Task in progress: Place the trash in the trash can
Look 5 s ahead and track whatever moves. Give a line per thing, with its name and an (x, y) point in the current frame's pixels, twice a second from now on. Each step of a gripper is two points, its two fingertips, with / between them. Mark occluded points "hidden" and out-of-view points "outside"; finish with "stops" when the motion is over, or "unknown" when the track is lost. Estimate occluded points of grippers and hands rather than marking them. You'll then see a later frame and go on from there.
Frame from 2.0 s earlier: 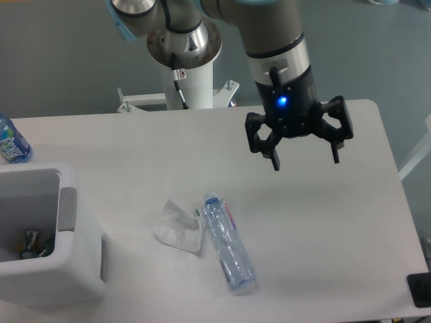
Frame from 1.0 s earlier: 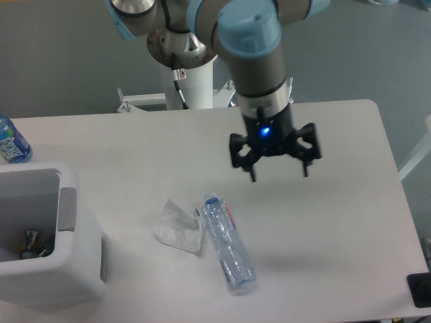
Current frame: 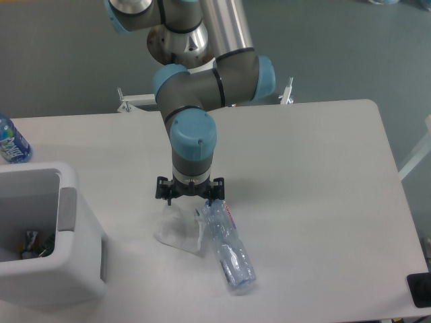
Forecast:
crumpled white plastic wrapper: (180, 229) (180, 229) (180, 229) (178, 233) (167, 236) (164, 245) (118, 243) (73, 241) (28, 239) (32, 240) (37, 240)
gripper: (208, 203)/(170, 202) (202, 204)/(165, 203) (196, 206)/(163, 206) (184, 208)/(175, 208) (180, 210)/(178, 210) (181, 215)/(178, 215) (158, 207)/(154, 207) (17, 188)/(13, 187) (30, 188)/outside (111, 197)/(51, 190) (247, 213)/(195, 220)

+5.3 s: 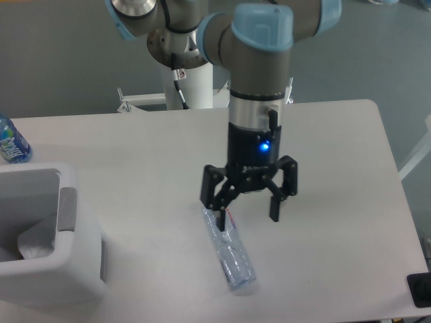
clear plastic bottle: (229, 244) (229, 244) (229, 244) (229, 244) (229, 244) (229, 244) (229, 243) (231, 243) (235, 242) (243, 243) (227, 246)
gripper: (271, 220)/(222, 229) (290, 231)/(244, 241) (261, 258)/(220, 265) (255, 266)/(216, 273) (261, 271)/(224, 279) (264, 272)/(228, 279) (261, 272)/(225, 280) (257, 274)/(232, 280) (257, 274)/(233, 280) (270, 279)/(243, 285) (280, 287)/(247, 296)

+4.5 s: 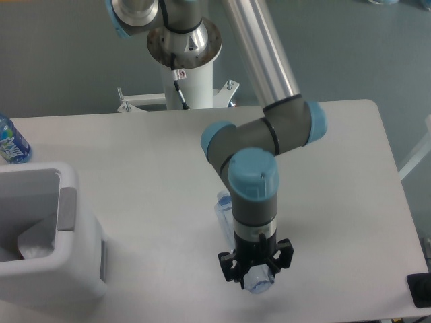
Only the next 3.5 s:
clear plastic bottle: (243, 243) (227, 246) (192, 239) (122, 225) (59, 213) (21, 206) (13, 211) hidden
gripper: (270, 279)/(243, 285) (280, 287)/(247, 296) (230, 271)/(192, 280) (147, 259)/(98, 261) (58, 250)/(5, 246) outside outside (60, 246)/outside

